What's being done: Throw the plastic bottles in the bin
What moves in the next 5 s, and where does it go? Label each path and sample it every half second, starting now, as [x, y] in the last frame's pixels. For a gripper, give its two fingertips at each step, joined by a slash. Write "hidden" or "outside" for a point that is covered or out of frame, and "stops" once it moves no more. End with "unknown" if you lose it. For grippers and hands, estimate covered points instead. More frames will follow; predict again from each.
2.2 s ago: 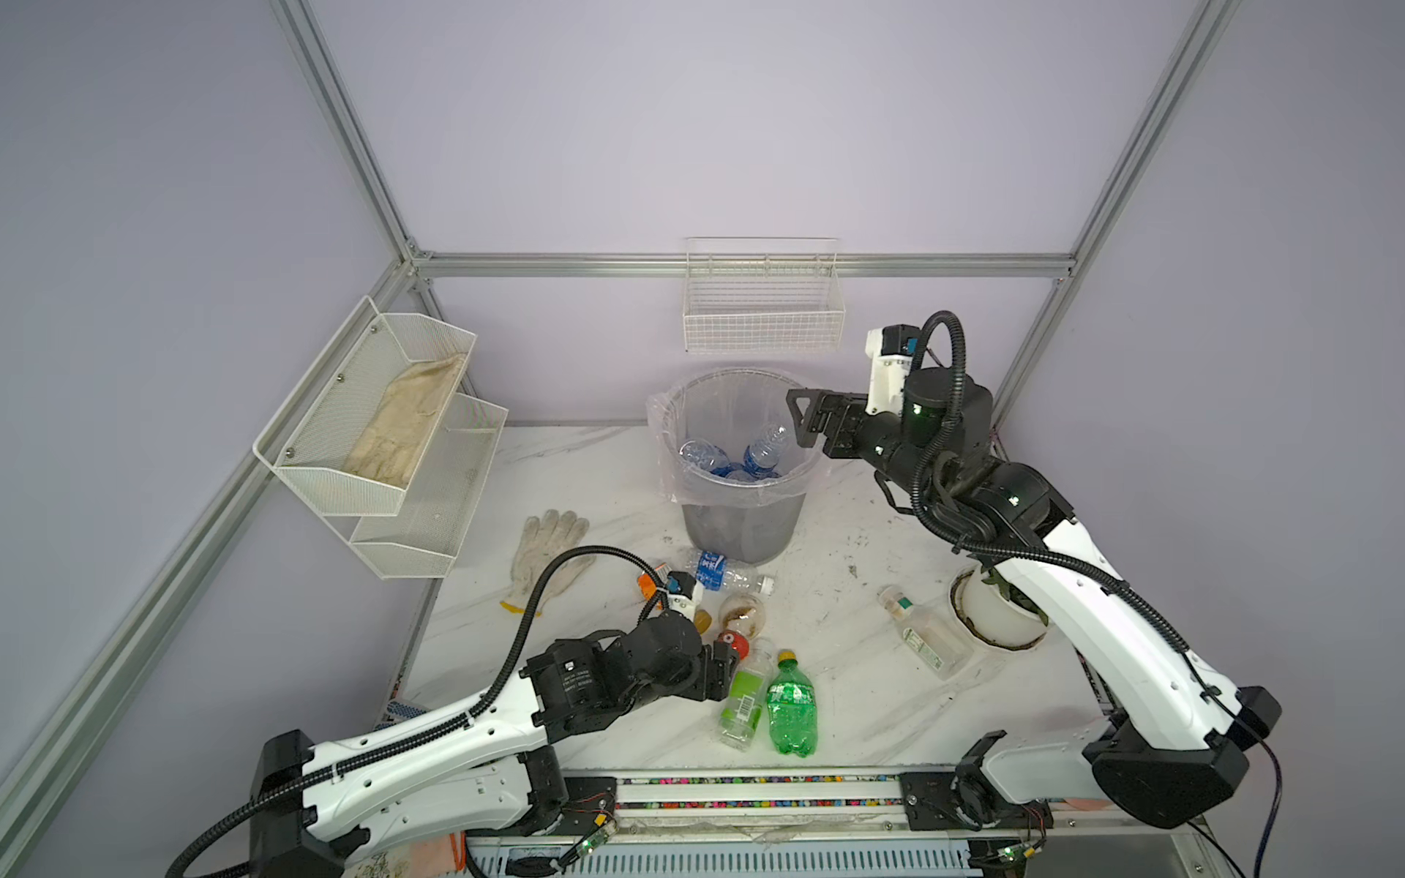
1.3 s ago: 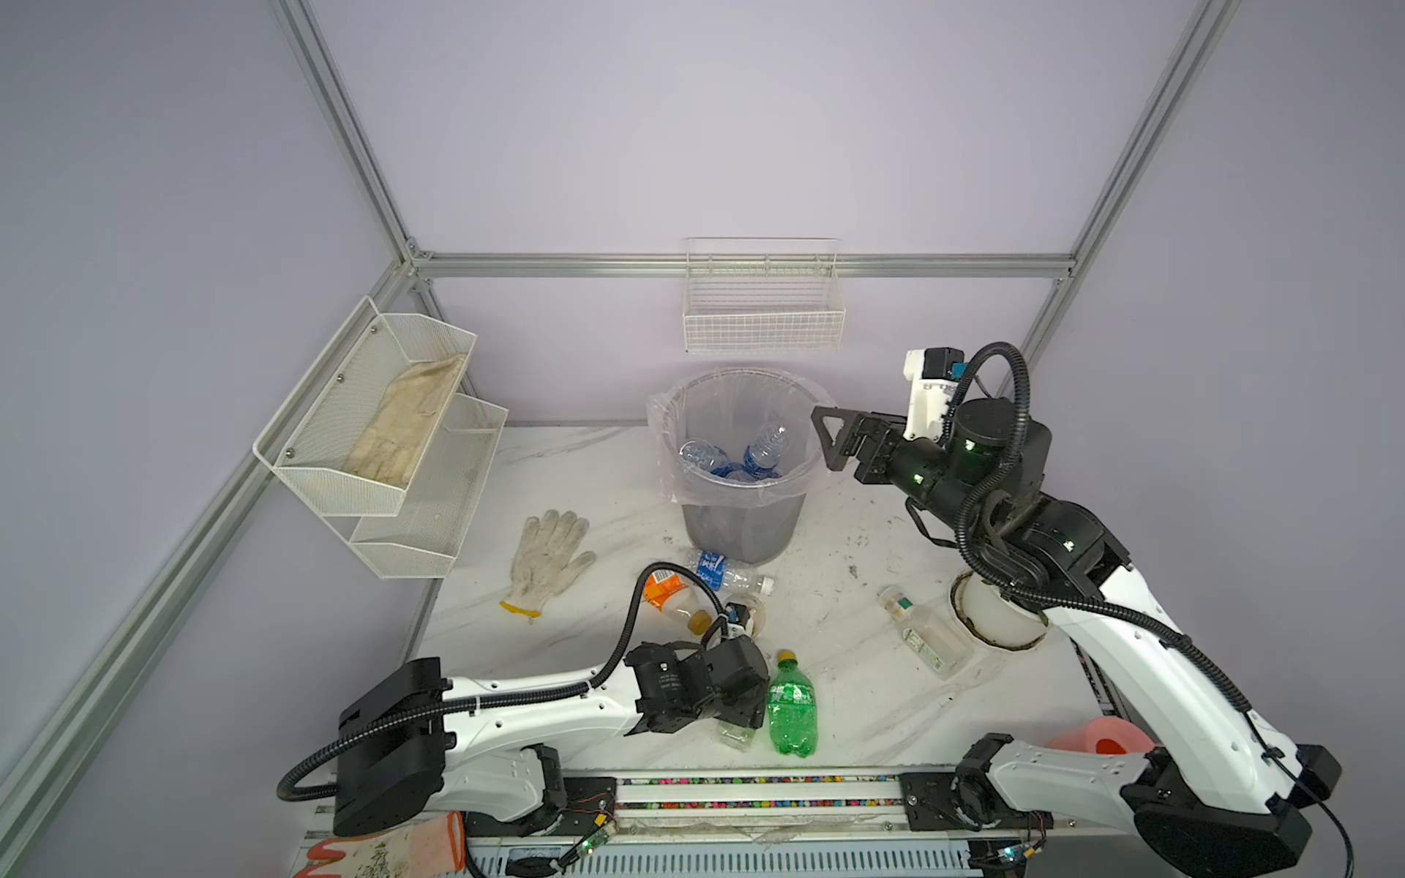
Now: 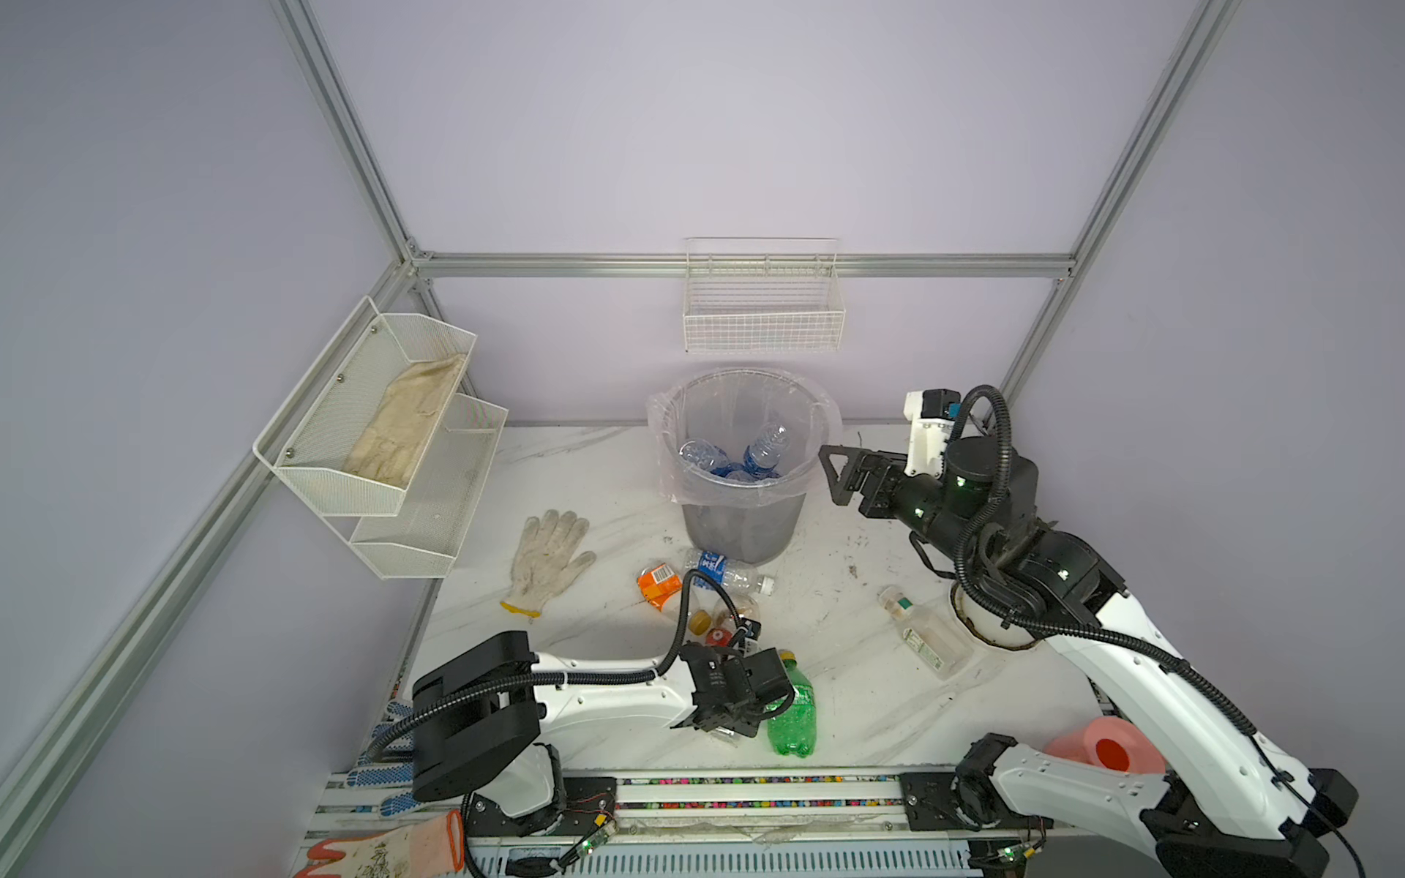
clear bottle with lime label: [738, 700] [746, 662] [755, 624] [749, 566] [716, 525] [695, 499] [690, 481] [699, 455] [710, 431] [718, 421] hidden
robot's left gripper: [723, 697]/[750, 707] [732, 669]/[759, 680] [737, 634]/[765, 647] [728, 582]/[759, 595] [698, 539]/[731, 552] [678, 510]/[712, 526] [677, 489]/[713, 507] [689, 459]/[724, 475] [692, 448]/[724, 461] [709, 402]/[744, 412] [702, 397]/[777, 418]
robot's right gripper: [821, 451]/[874, 456] [837, 458]/[890, 466] [851, 467]/[904, 478] [846, 500]/[898, 512] [839, 522]/[889, 534] [827, 542]/[876, 554] stops

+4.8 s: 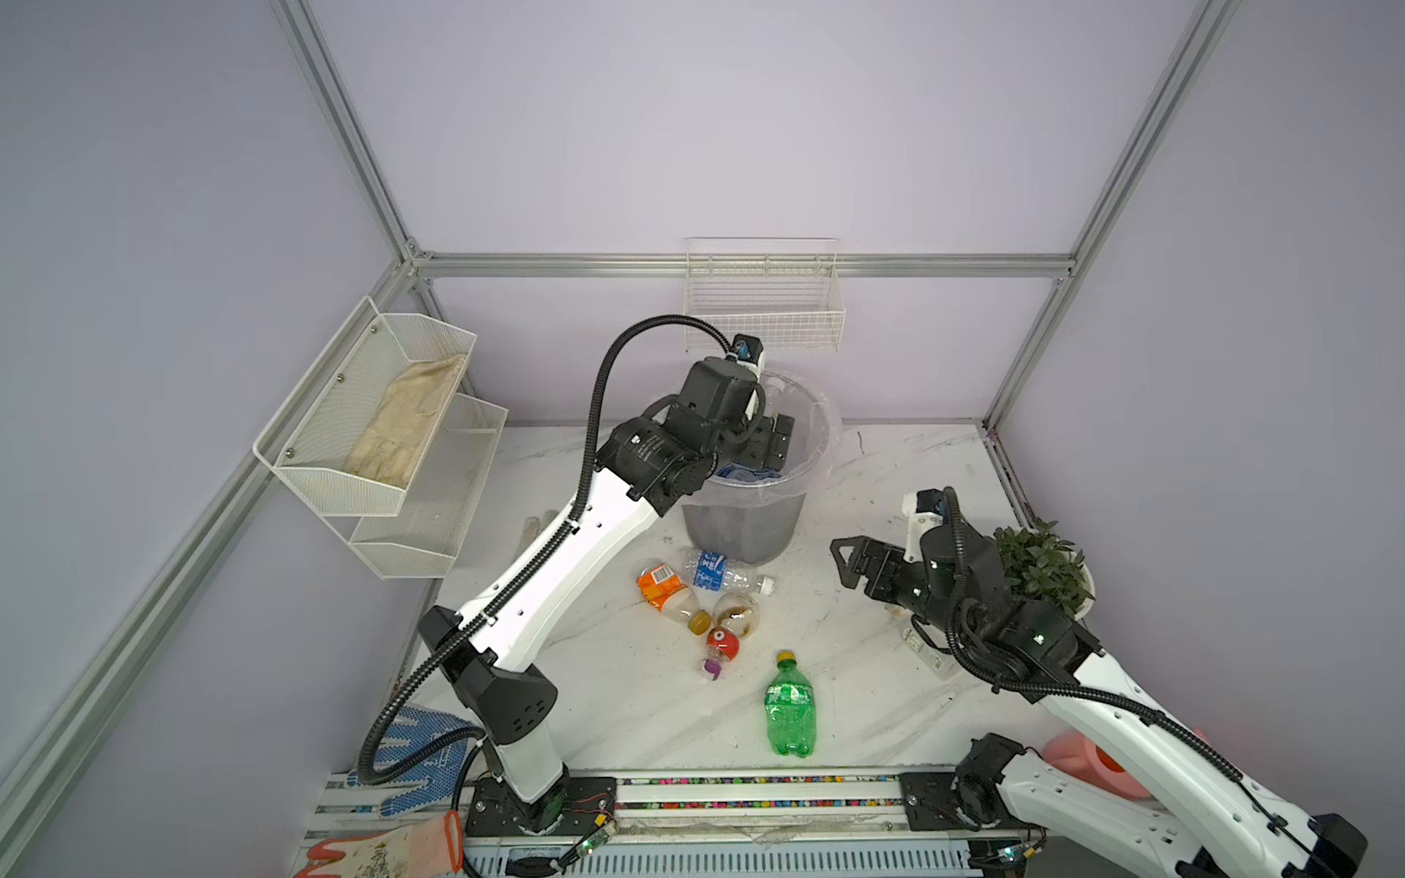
green soda bottle: [790, 705] [790, 705] [790, 705] [790, 705] [791, 705] [793, 708] [787, 703] [778, 686] [748, 636] [722, 549] [728, 496]
robot's left gripper: [721, 408]/[786, 426] [641, 407]/[720, 425] [632, 476]/[704, 491] [618, 528]/[686, 536] [610, 556]/[675, 560] [607, 572]/[671, 573] [601, 578]/[665, 578] [602, 588]/[665, 587] [605, 600]/[667, 598] stops
robot's right gripper: [833, 544]/[880, 558] [831, 547]/[878, 561] [819, 583]/[868, 594] [792, 645]/[839, 649] [775, 671]/[823, 672] [765, 709]/[814, 703] [765, 708]/[785, 705] [758, 691]/[777, 689] [725, 636]/[745, 633] [684, 551]/[706, 546] [693, 491]/[718, 486]

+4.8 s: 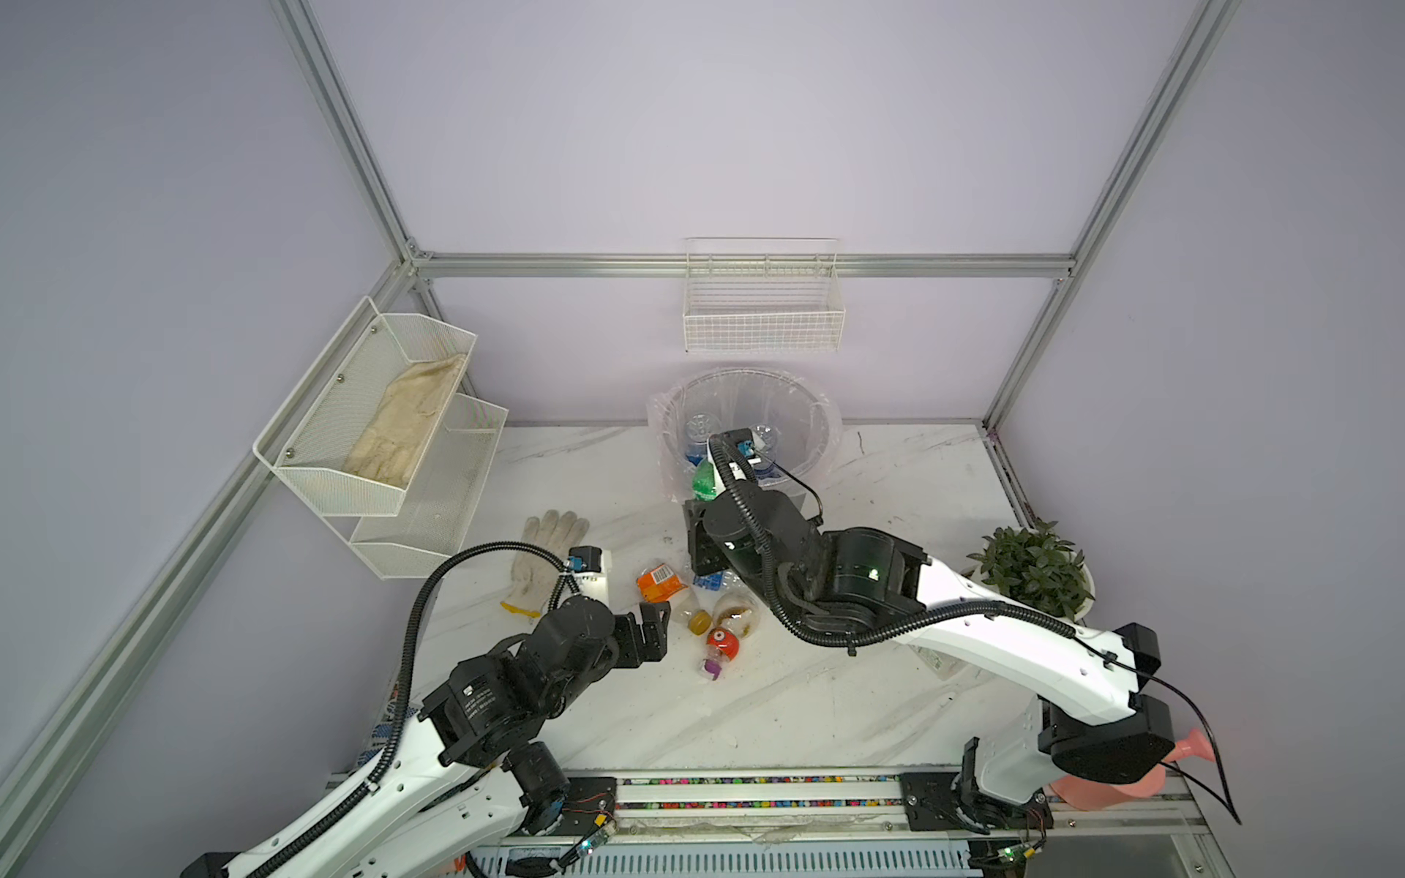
green soda bottle: [716, 507] [745, 480] [775, 452] [797, 431] [787, 437] [777, 443] [766, 470] stops
robot's left gripper: [608, 609]/[669, 607] [612, 612]/[672, 609] [616, 613]/[677, 612] [617, 614]/[678, 613] [617, 614]/[678, 613] [617, 614]/[679, 614] [626, 618]/[687, 620] [654, 617]/[713, 624] [681, 618]/[738, 629] [698, 619]/[751, 632] [709, 628]/[755, 639]
robot's right gripper: [685, 507]/[709, 502] [717, 473]/[742, 468] [752, 454]/[777, 450] [762, 436]/[789, 434] [750, 409]/[776, 407] [738, 382]/[798, 385] [785, 374]/[849, 380] [803, 420]/[866, 426] [825, 447]/[887, 457] [835, 463]/[897, 474] [838, 472]/[899, 483]

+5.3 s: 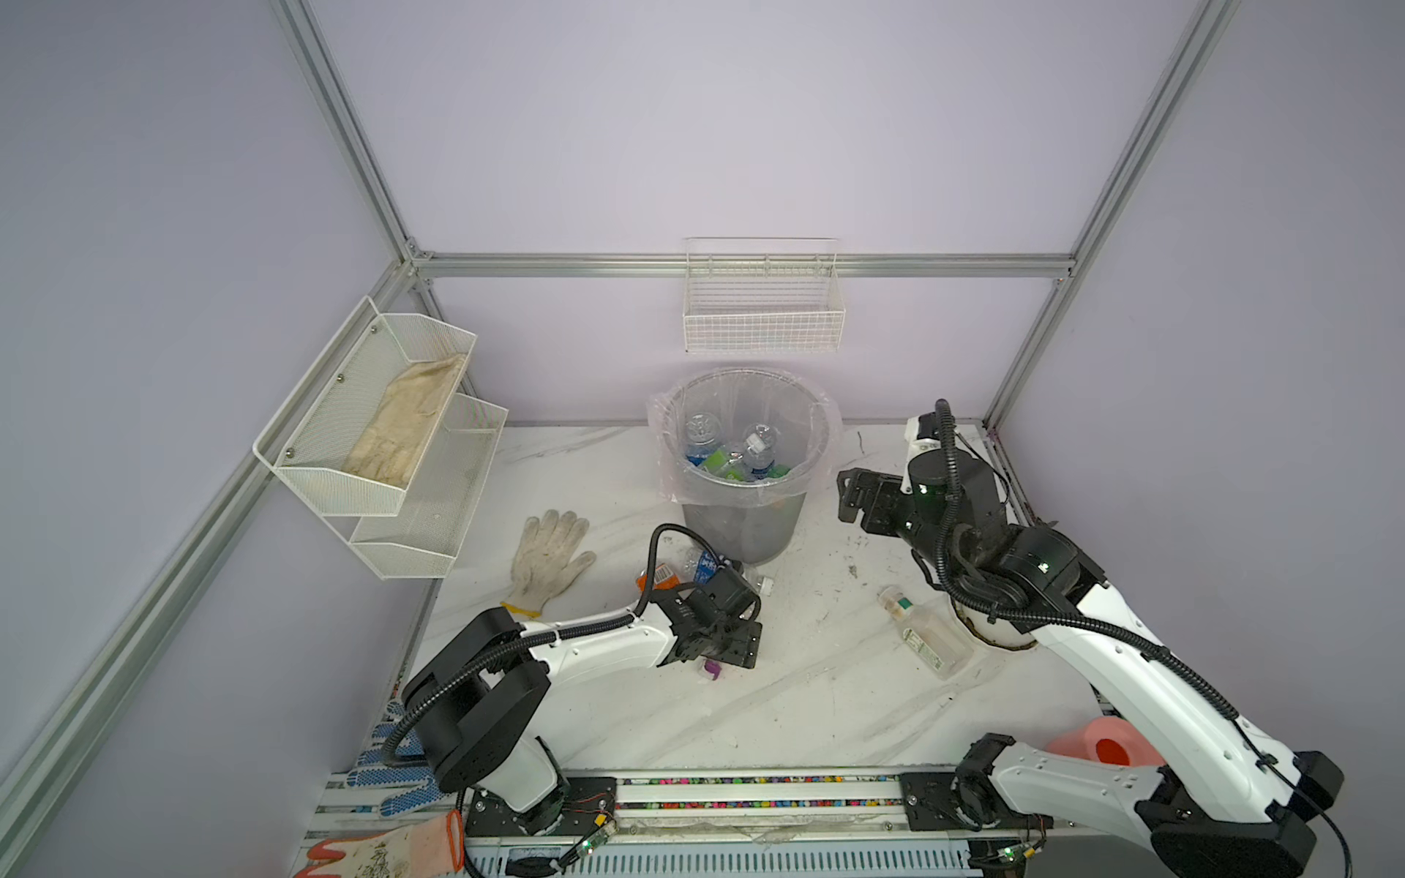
red-label bottle with purple cap: [729, 634] [731, 637] [739, 633] [754, 609] [758, 574] [744, 546] [686, 508] [638, 479] [676, 479] [715, 434] [749, 398]
robot's left gripper: [712, 634]/[756, 645] [720, 638]/[746, 645] [724, 635]/[750, 645] [739, 611]/[765, 624] [745, 570]/[775, 584] [728, 538]/[759, 554] [669, 498]/[705, 511] [629, 480]/[666, 493] [661, 475]/[698, 491] [688, 439]/[728, 457] [725, 373]/[765, 389]
robot's right gripper: [840, 476]/[901, 487] [844, 478]/[906, 489] [850, 480]/[912, 491] [865, 477]/[929, 491] [871, 487]/[935, 503] [870, 510]/[934, 525] [869, 519]/[932, 534] [864, 530]/[927, 544] [856, 550]/[916, 562] stops

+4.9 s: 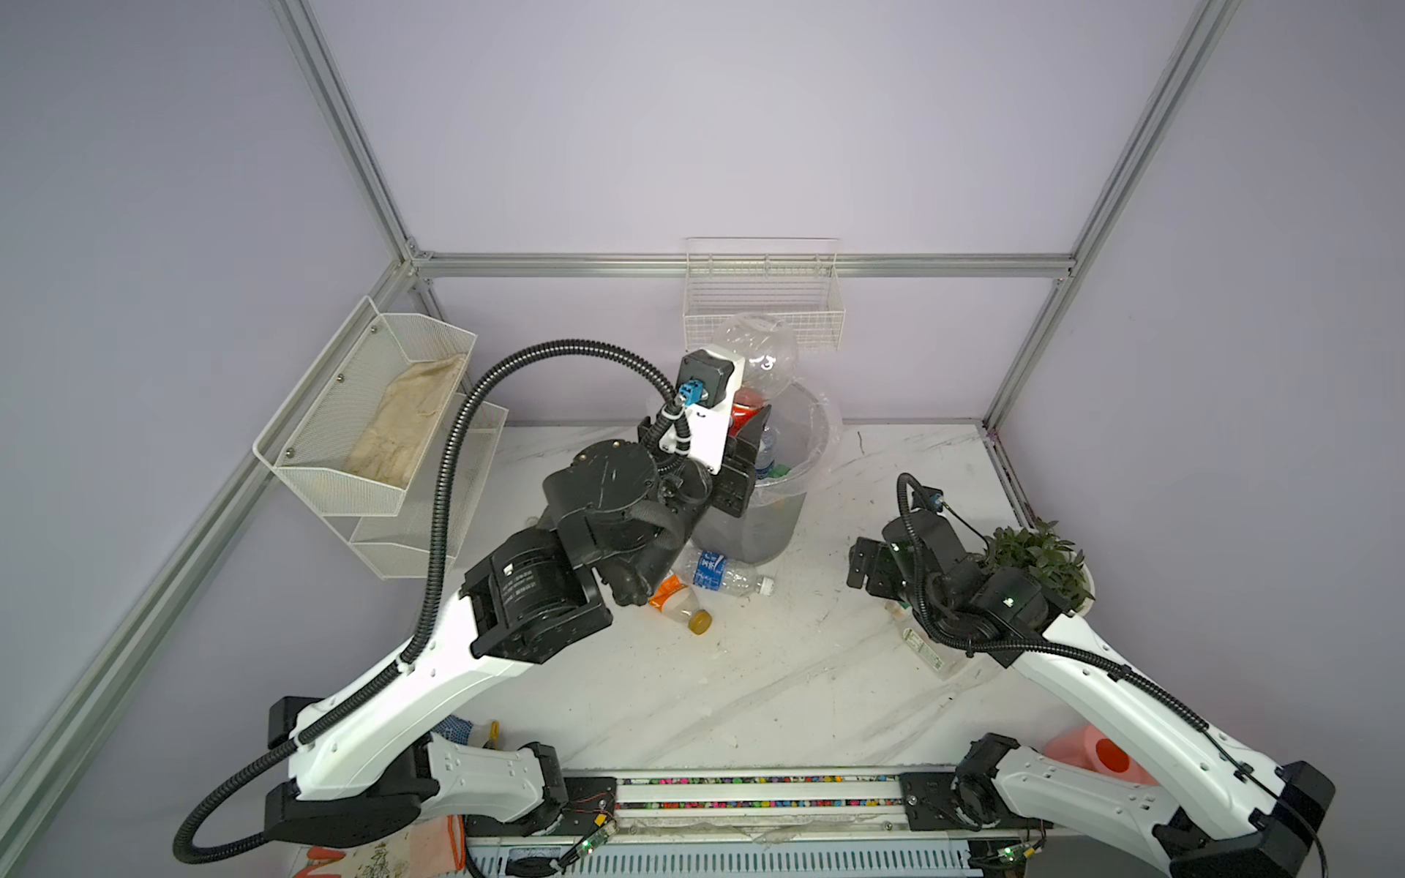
red-label bottle with purple cap: [749, 389] [748, 436] [742, 487] stops
clear bottle with white and teal label: [926, 632] [926, 632] [926, 632] [926, 632] [926, 632] [926, 632] [926, 632] [926, 632] [926, 632] [896, 628] [858, 628]
robot's left gripper: [723, 388]/[764, 406] [719, 381]/[785, 402] [694, 382]/[772, 415] [758, 485]/[822, 518] [826, 556]/[885, 571] [845, 614]/[900, 615] [885, 608]/[941, 606] [893, 620]/[950, 620] [897, 619]/[949, 621] [878, 621]/[913, 624] [845, 615]/[879, 619]
robot's right gripper: [852, 551]/[912, 565] [851, 546]/[911, 560] [854, 542]/[914, 558] [915, 500]/[976, 530] [941, 509]/[1000, 548] [974, 515]/[1024, 561] [967, 525]/[1015, 571] [974, 521]/[1021, 568] [974, 521]/[1021, 568] [976, 521]/[1022, 568] [958, 525]/[1004, 568]

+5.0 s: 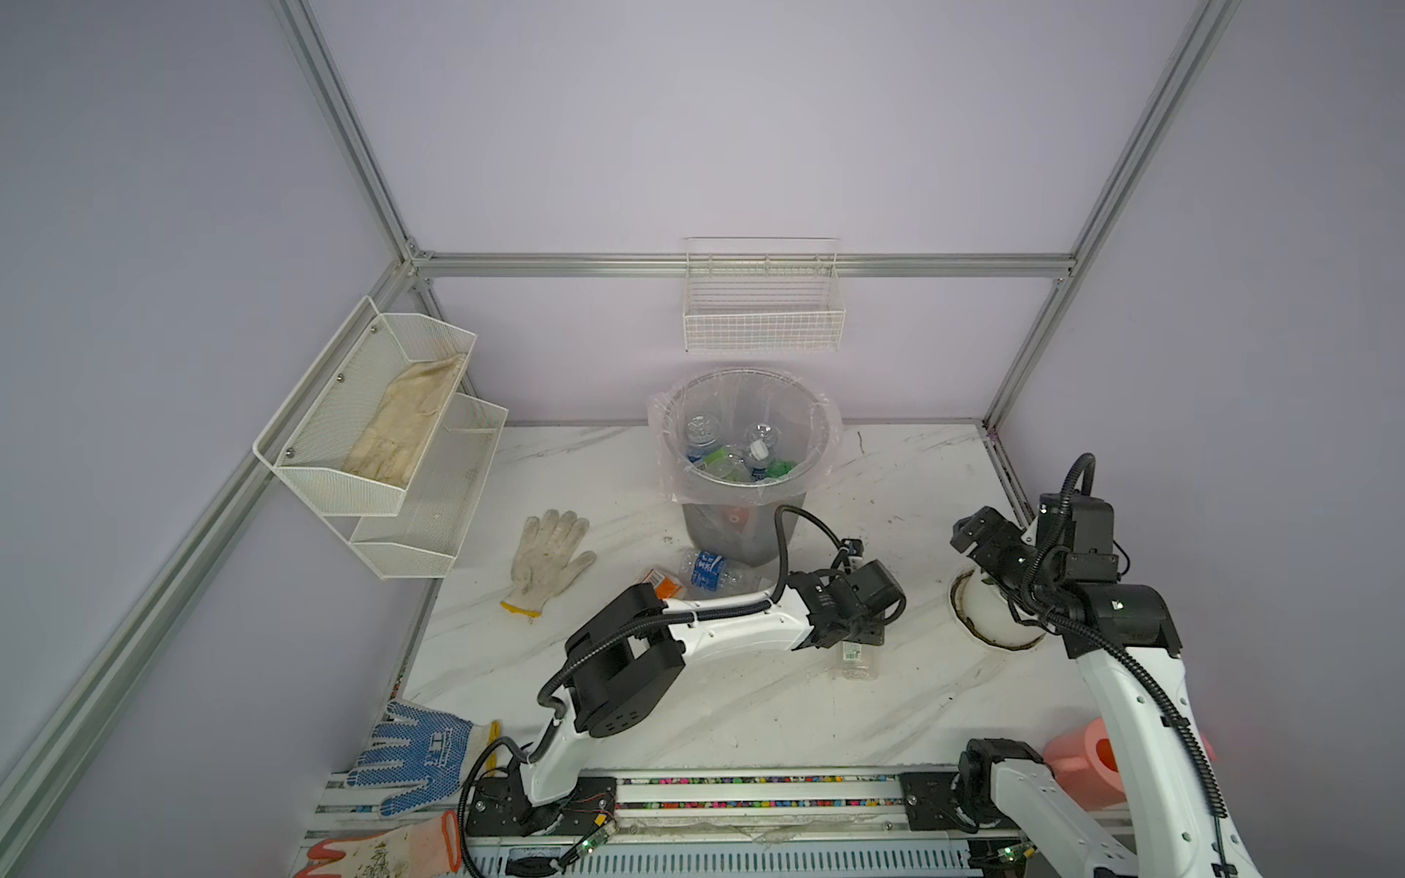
clear bottle with white and teal label: [858, 628] [833, 582] [806, 544] [777, 511] [766, 487] [742, 461] [724, 447] [718, 435] [742, 407] [747, 380] [748, 408]
robot's left gripper: [845, 615]/[879, 619] [823, 565]/[859, 569] [789, 517]/[827, 523] [760, 491]/[800, 499] [750, 465]/[792, 478] [725, 436]/[770, 453] [707, 423]/[753, 441] [702, 408]/[750, 426] [725, 384]/[771, 401] [731, 343]/[793, 359] [680, 335]/[761, 352]
robot's right gripper: [958, 525]/[1004, 568] [926, 538]/[969, 572] [914, 554]/[950, 585] [871, 569]/[908, 594] [844, 572]/[882, 594] [823, 578]/[863, 597] [806, 585]/[846, 602] [803, 587]/[843, 604] [803, 587]/[844, 603] [806, 574]/[847, 591] [805, 574]/[847, 591]

